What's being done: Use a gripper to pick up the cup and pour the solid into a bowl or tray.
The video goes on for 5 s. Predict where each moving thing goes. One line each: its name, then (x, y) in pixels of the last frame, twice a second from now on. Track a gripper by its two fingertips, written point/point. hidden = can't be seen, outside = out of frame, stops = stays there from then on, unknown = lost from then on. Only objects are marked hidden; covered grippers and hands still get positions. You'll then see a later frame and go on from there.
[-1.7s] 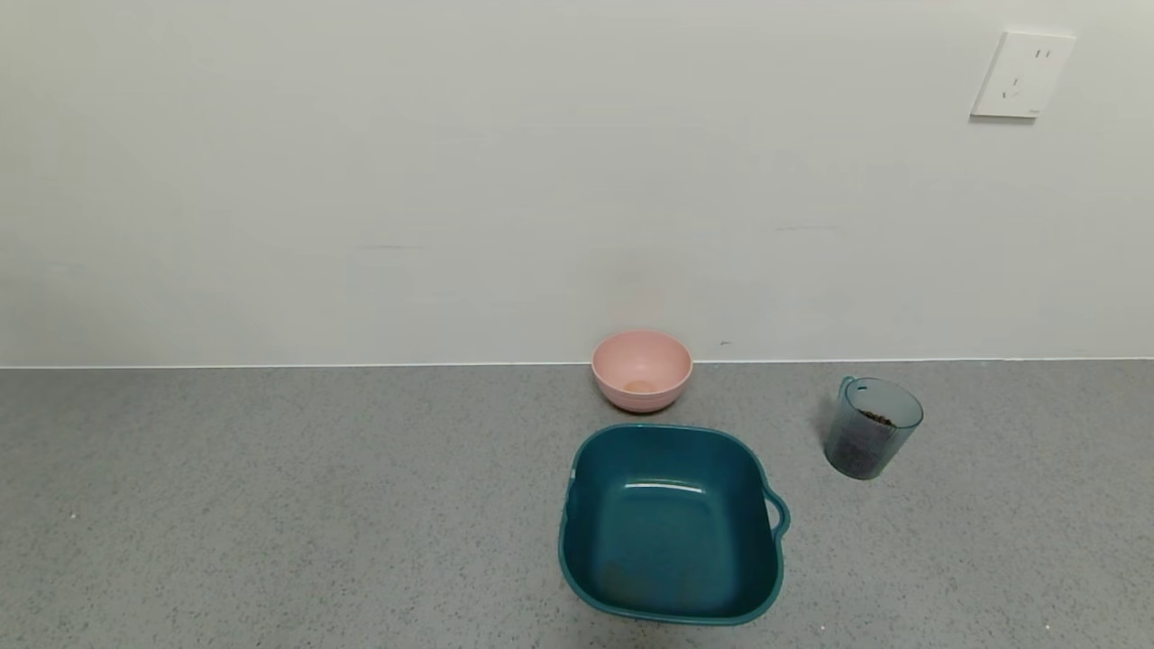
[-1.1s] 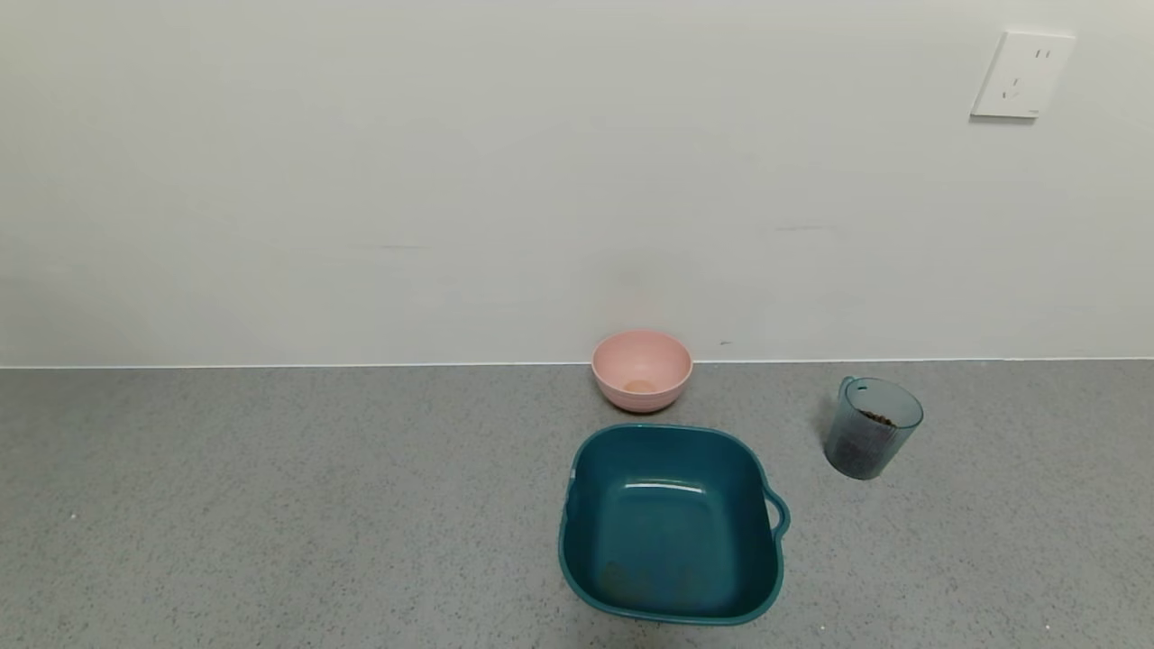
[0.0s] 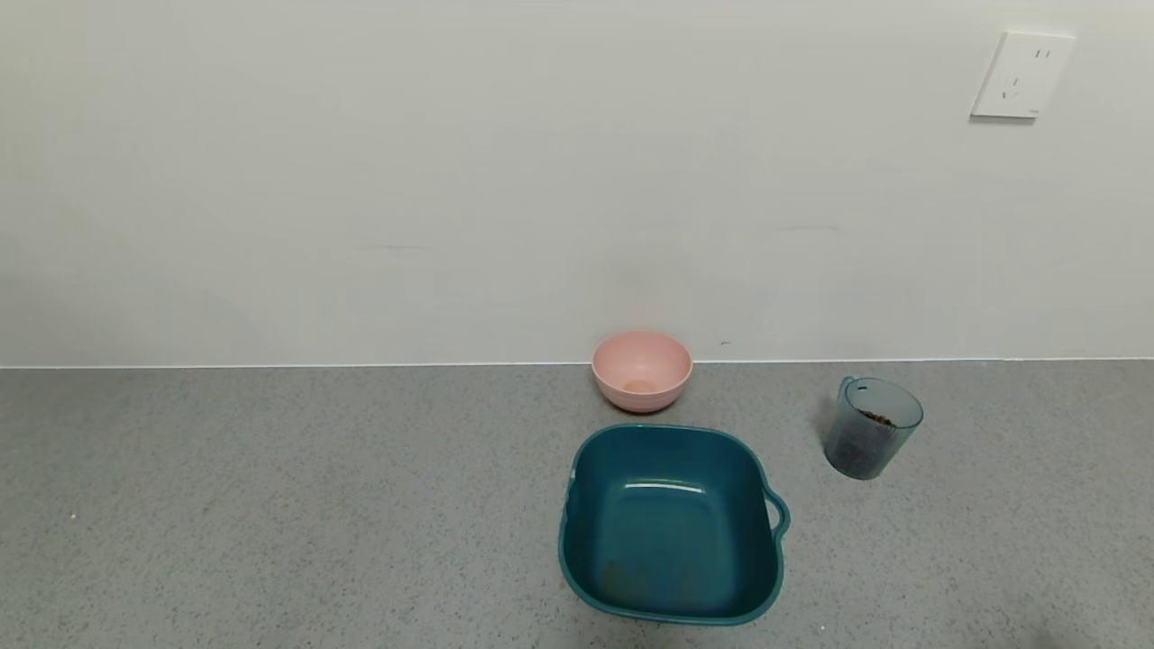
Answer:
robot's right gripper: outside (1027, 556)/(1132, 534) (923, 516)/(1010, 502) (880, 501)/(960, 490) (861, 490)/(936, 481) (852, 481)/(925, 473) (845, 464)/(916, 456) (837, 437)/(907, 430) (834, 431)/(903, 425) (840, 429)/(894, 424) (839, 429)/(892, 424)

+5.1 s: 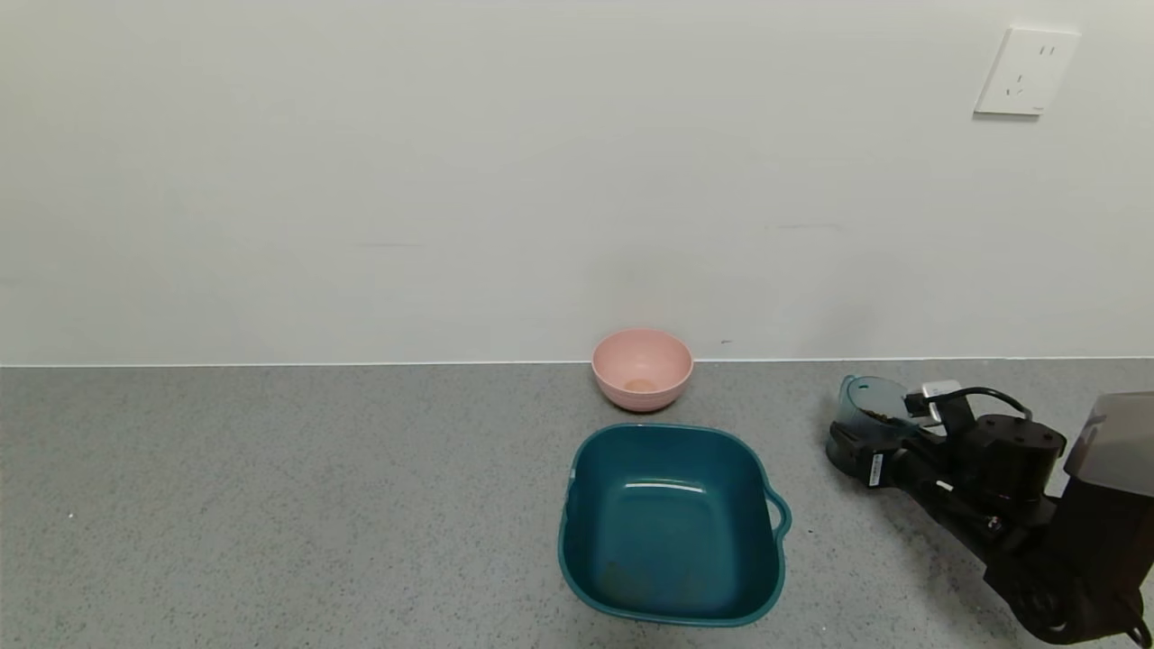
translucent blue cup: (873, 427) (876, 421) (876, 408) (871, 387) (866, 365) (841, 365) (812, 383) (795, 400) (786, 409) (780, 411) (775, 415)
brown coffee beans: (865, 442) (869, 436) (870, 424) (866, 404) (863, 383) (841, 382) (817, 399) hidden hidden (790, 425) (782, 430)
robot's right gripper: (839, 429)/(892, 424) (841, 429)/(895, 423) (849, 415)/(903, 407) (860, 373)/(919, 361) (844, 357)/(904, 333) (808, 384)/(864, 347) (786, 424)/(836, 374) (786, 441)/(826, 381) (777, 451)/(809, 383) (779, 450)/(803, 380) (784, 447)/(798, 374)

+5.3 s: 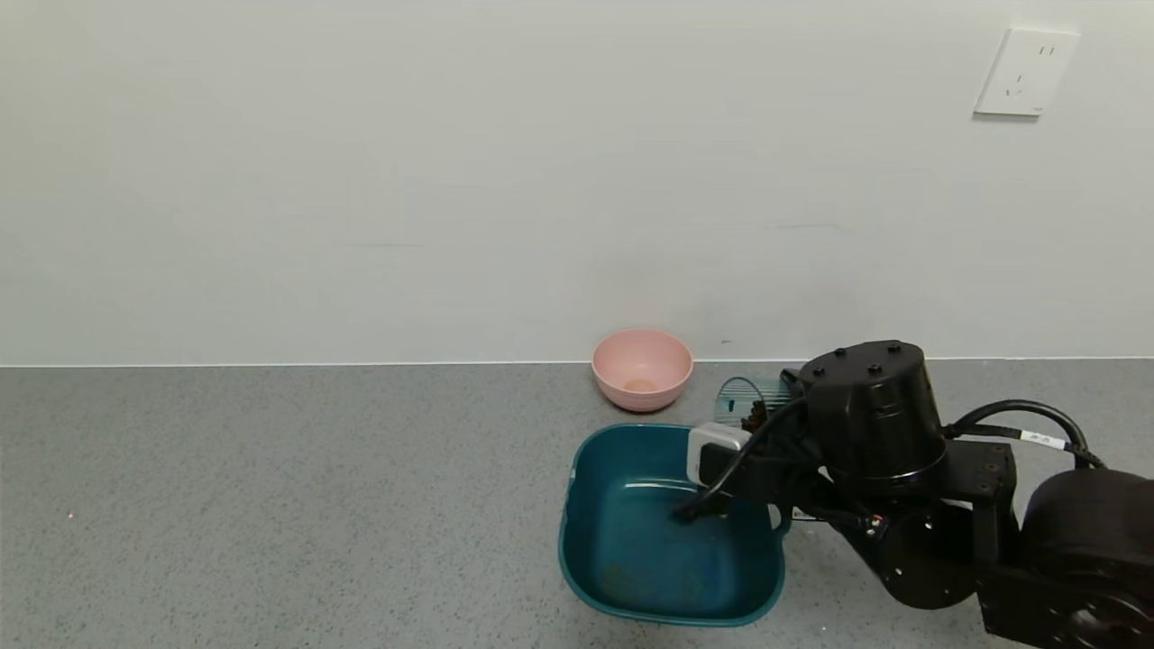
translucent blue cup: (772, 418) (772, 424) (774, 422) (771, 423) (768, 423) (769, 426) (777, 434) (775, 434) (777, 433) (796, 414) (806, 409)
brown coffee beans: (777, 433) (773, 438) (766, 440) (730, 480) (693, 521) (675, 541) stops
robot's right gripper: (782, 450)/(790, 378) (790, 450)/(787, 378) (795, 446)/(786, 376) (796, 443)/(777, 375) (792, 448)/(772, 380) (791, 451)/(774, 382) (796, 461)/(791, 390) (787, 465)/(794, 394) (779, 466)/(796, 396) (799, 447)/(826, 381) (804, 444)/(844, 386)

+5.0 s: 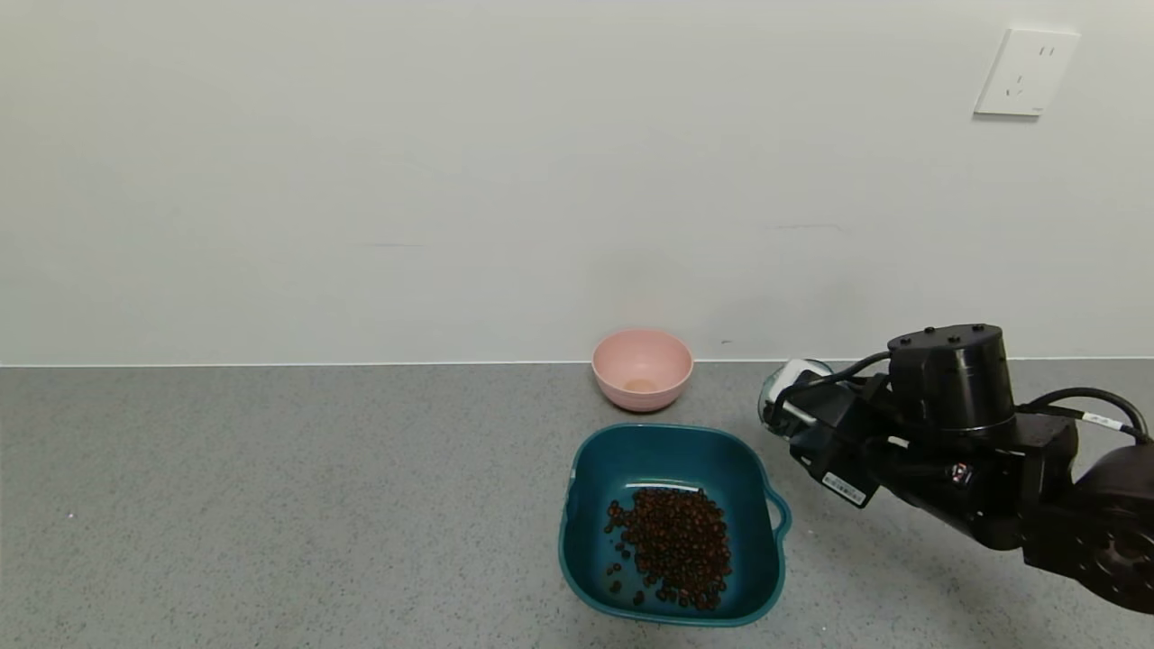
translucent blue cup: (806, 409) (813, 408) (813, 384) (822, 385) (823, 386) (815, 387) (805, 394) (802, 396) stops
robot's right gripper: (804, 444)/(844, 386) (788, 428)/(847, 395) (771, 393)/(836, 374) (788, 398)/(854, 382) (785, 388)/(848, 376) (779, 390)/(836, 383) (772, 391)/(826, 386) (767, 396)/(824, 391) (763, 401)/(826, 395) (765, 411)/(830, 403) (782, 420)/(851, 410)

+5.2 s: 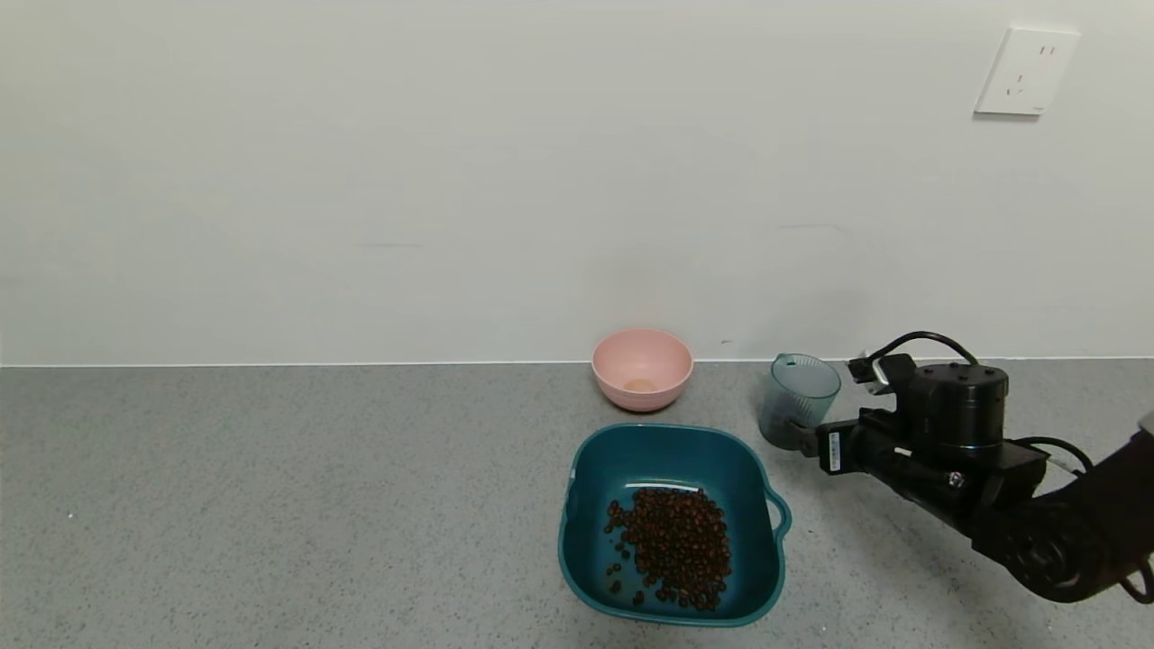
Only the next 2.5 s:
robot's right gripper: (792, 422)/(863, 412) (833, 427)/(914, 414) (952, 456)/(1053, 435) outside outside outside

